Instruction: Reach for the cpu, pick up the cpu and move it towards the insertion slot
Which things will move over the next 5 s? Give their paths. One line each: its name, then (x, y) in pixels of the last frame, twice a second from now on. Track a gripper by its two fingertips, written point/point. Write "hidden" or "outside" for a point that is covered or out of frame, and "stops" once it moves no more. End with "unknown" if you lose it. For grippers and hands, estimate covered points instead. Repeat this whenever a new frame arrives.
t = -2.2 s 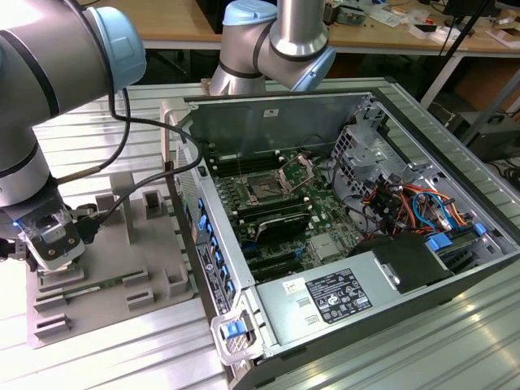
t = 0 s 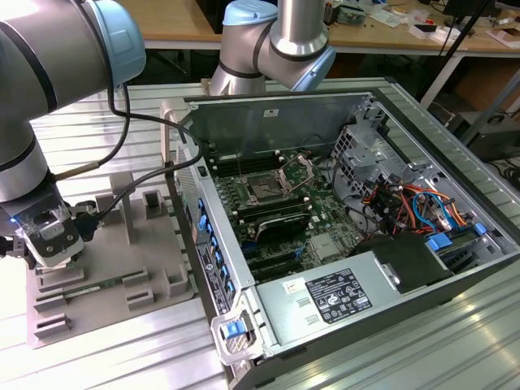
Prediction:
silver and green CPU: (54, 258) (53, 257) (52, 256) (51, 255) (50, 254) (50, 253) (49, 253) (48, 252) stops
gripper: (73, 253)/(37, 261) (73, 253)/(37, 260) (72, 252)/(36, 260) (72, 251)/(35, 258) (71, 250)/(35, 258) (71, 249)/(34, 257) (71, 248)/(34, 256) (70, 247)/(33, 255) stops

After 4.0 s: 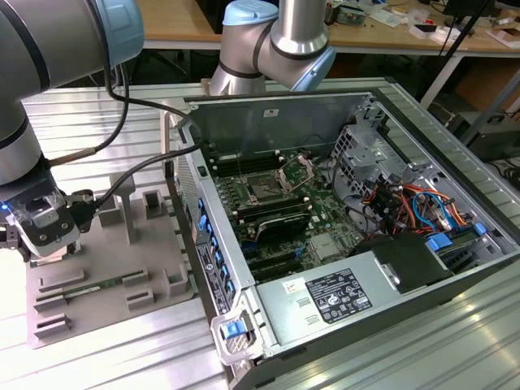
silver and green CPU: (48, 251) (47, 250) (47, 249) (46, 248) (45, 247) (45, 246) (44, 245) stops
gripper: (70, 246)/(32, 254) (69, 245)/(32, 253) (69, 244)/(31, 252) (68, 243)/(30, 251) (68, 242)/(30, 250) (67, 241)/(29, 249) (67, 240)/(29, 248) stops

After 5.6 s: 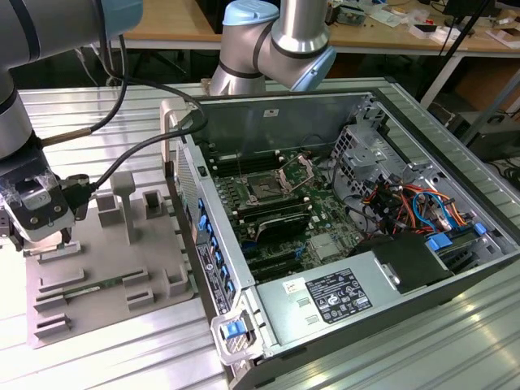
silver and green CPU: (42, 241) (41, 239) (41, 238) (40, 237) (40, 236) (39, 235) (38, 234) (38, 232) (37, 231) stops
gripper: (65, 235)/(26, 243) (64, 234)/(25, 242) (64, 233)/(24, 241) (64, 232)/(24, 240) (63, 231)/(23, 239) (63, 230)/(22, 238) (62, 229)/(22, 237) (62, 228)/(21, 236) (61, 227)/(20, 234) stops

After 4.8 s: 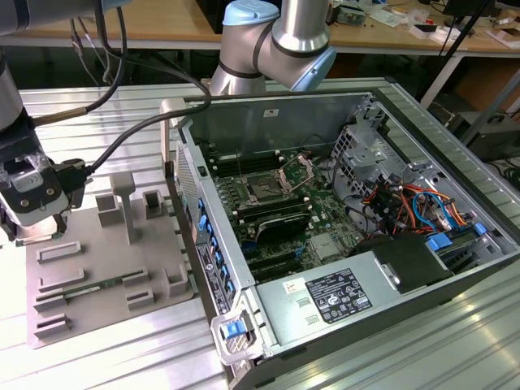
silver and green CPU: (36, 228) (35, 228) (35, 227) (34, 226) (34, 224) (33, 223) (33, 222) (32, 221) stops
gripper: (60, 225)/(19, 232) (60, 224)/(18, 231) (60, 223)/(18, 230) (59, 222)/(17, 229) (59, 221)/(17, 228) (58, 219)/(16, 227) (58, 218)/(15, 226) (57, 217)/(14, 225) stops

